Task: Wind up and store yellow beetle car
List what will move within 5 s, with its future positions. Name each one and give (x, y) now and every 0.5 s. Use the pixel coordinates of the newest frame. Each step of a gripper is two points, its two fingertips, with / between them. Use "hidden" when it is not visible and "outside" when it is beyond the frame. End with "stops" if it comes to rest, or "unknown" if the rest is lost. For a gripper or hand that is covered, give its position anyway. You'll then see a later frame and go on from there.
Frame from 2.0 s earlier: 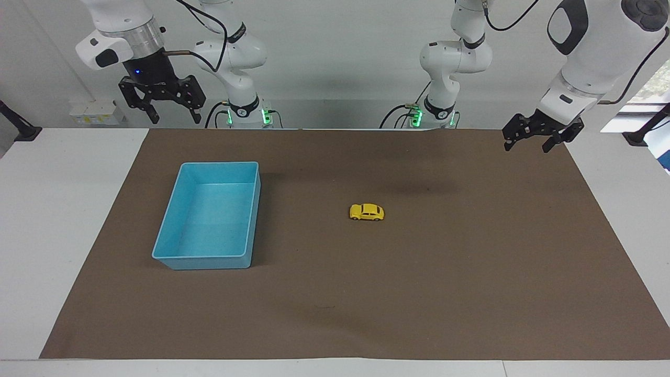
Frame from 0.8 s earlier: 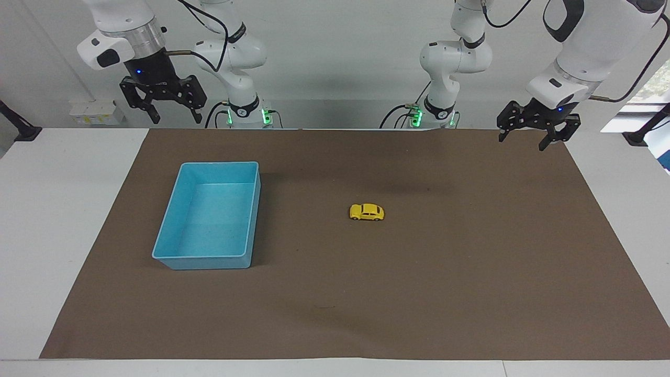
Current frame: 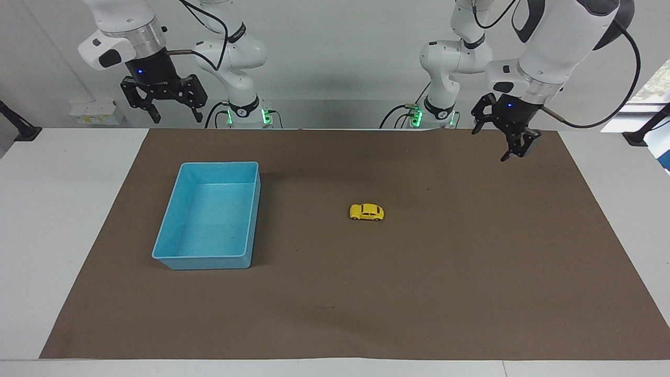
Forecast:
yellow beetle toy car: (366, 213) (366, 213) (366, 213) (366, 213) (366, 213) (365, 209) (368, 209) (378, 211) (390, 213) (405, 216) (419, 219)
robot's left gripper: (477, 134)/(505, 158) (448, 157)/(463, 186) (406, 182)/(412, 209) (381, 191)/(384, 215) (367, 192)/(371, 214) (365, 199)/(368, 214) (367, 202)/(369, 213) (377, 204)/(380, 215) (391, 207)/(394, 218) (405, 210)/(407, 221) (420, 213)/(423, 224)

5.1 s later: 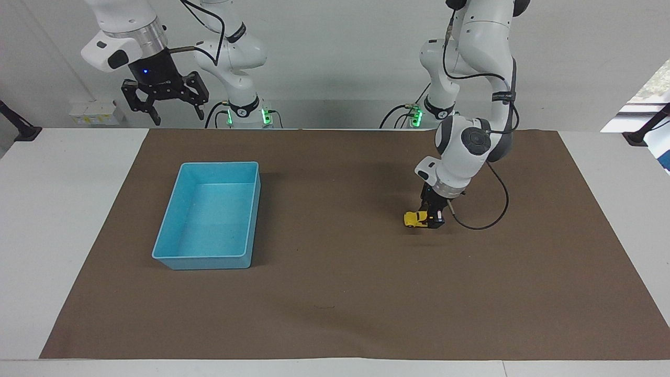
yellow beetle toy car: (422, 220) (402, 218) (327, 213) (279, 208) stops
robot's left gripper: (422, 213)/(425, 224) (428, 206)/(435, 230) (436, 197)/(453, 220) (470, 196)/(501, 215) (479, 193)/(514, 200) (493, 172)/(530, 175) (513, 146)/(549, 147) (514, 133)/(551, 134) stops
robot's right gripper: (160, 122)/(200, 117) (160, 122)/(200, 117) (163, 123)/(203, 113) (190, 133)/(220, 112) (228, 151)/(242, 126) (253, 176)/(258, 148) (267, 188)/(269, 162) (269, 198)/(271, 173) (271, 207)/(273, 183) (272, 213)/(274, 189) (274, 217)/(275, 197)

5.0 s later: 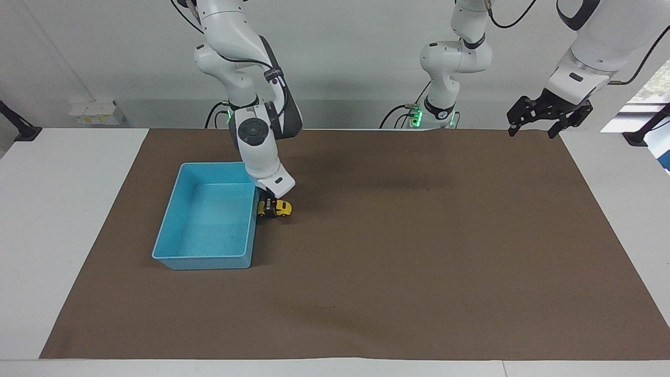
yellow beetle toy car: (274, 208) (277, 209) (283, 209) (285, 205) (268, 191) (227, 187) (213, 190) (215, 201) (218, 208) (221, 212) (222, 215)
robot's right gripper: (274, 217)/(275, 197) (275, 213)/(276, 202) (284, 214)/(285, 203) (285, 211)/(286, 199) (272, 195)/(274, 182) (222, 193)/(226, 180) (210, 195)/(214, 183) (214, 207)/(217, 196) (216, 212)/(218, 200) (219, 216)/(221, 205) (216, 221)/(221, 197)

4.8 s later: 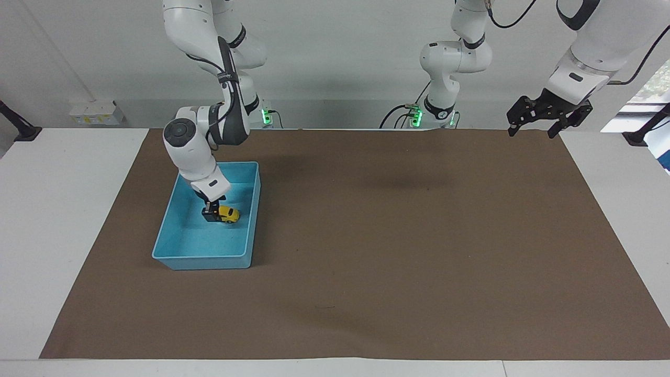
robot's right gripper: (218, 220)/(222, 201) (211, 218)/(216, 192) (197, 209)/(211, 182) (173, 173)/(204, 152) (159, 154)/(197, 143) (156, 146)/(195, 141) (154, 142)/(194, 138) (155, 142)/(195, 138) (154, 141)/(193, 137) (154, 141)/(193, 136) (158, 138)/(198, 133)

